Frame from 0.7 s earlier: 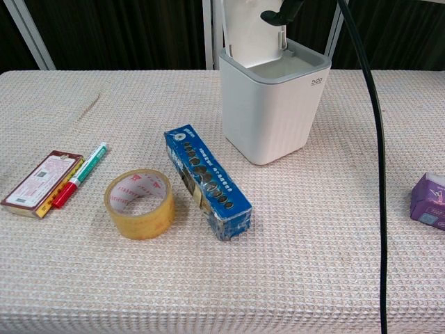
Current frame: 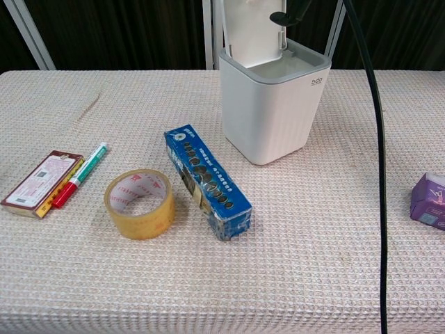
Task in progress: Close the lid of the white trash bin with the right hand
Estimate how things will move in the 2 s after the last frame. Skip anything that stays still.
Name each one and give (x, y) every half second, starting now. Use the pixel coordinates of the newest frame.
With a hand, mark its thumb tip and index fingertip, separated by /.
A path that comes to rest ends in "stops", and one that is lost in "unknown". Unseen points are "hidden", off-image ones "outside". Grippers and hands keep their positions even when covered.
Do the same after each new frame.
white trash bin lid: (253, 29) (258, 28) (273, 35) (276, 53) (275, 58)
right robot hand: (272, 17)/(235, 1) (278, 19)/(244, 4) (307, 29)/(278, 18) (328, 66)/(302, 54) (330, 80)/(305, 65)

